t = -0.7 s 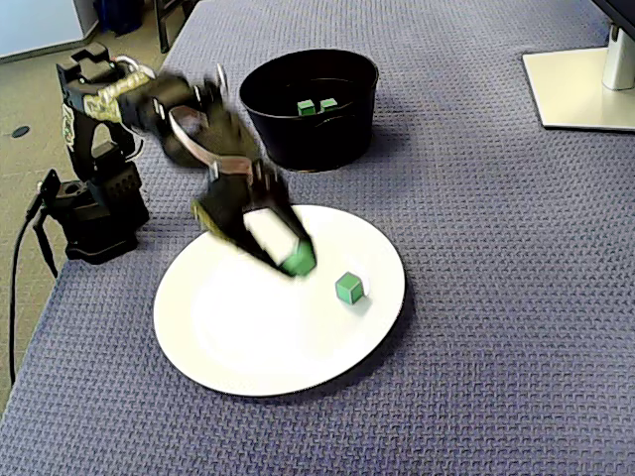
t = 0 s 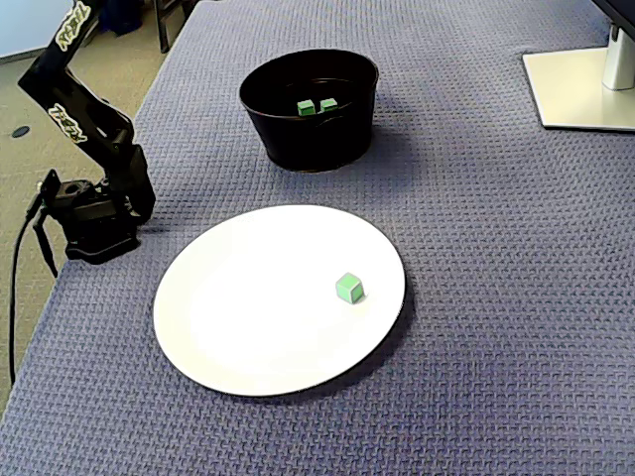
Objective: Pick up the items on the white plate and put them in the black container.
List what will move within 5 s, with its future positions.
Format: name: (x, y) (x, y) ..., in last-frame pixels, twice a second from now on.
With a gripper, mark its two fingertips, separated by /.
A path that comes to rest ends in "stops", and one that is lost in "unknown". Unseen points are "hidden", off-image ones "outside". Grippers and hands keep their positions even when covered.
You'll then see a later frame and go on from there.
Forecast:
small green cube: hidden (311, 46) (309, 54) (309, 114) (309, 114) (309, 114) (309, 114) hidden hidden hidden hidden
gripper: outside (319, 49)/(319, 45) (317, 66)/(317, 61) (313, 78)/(316, 47) (321, 75)/(338, 29) (298, 197)/(337, 173) (310, 249)/(355, 244) (308, 272)/(342, 290) (318, 280)/(345, 298) (324, 283)/(339, 293) (329, 288)/(331, 289)

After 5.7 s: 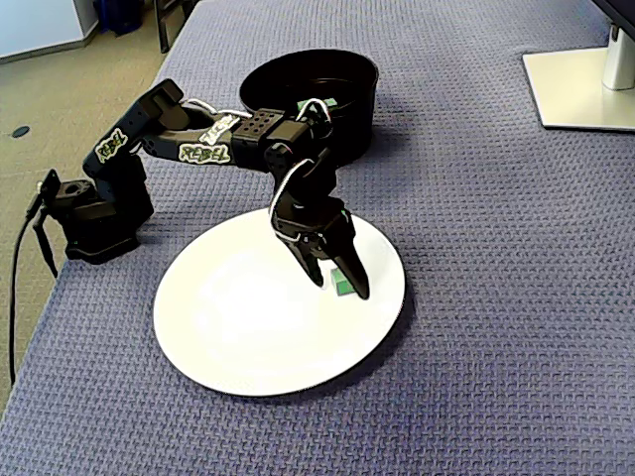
small green cube: (344, 281) (344, 281) (344, 281) (342, 275) (331, 246) (316, 180) (288, 20) (279, 70) hidden hidden hidden
gripper: (319, 286)/(344, 301) (323, 287)/(355, 290) (316, 292)/(346, 290) (318, 293)/(335, 291) (323, 292)/(327, 292) (312, 198)/(316, 196) (286, 11)/(287, 8) (289, 102)/(289, 100) (295, 79)/(290, 63) (243, 77)/(243, 69) (201, 216)/(202, 206)

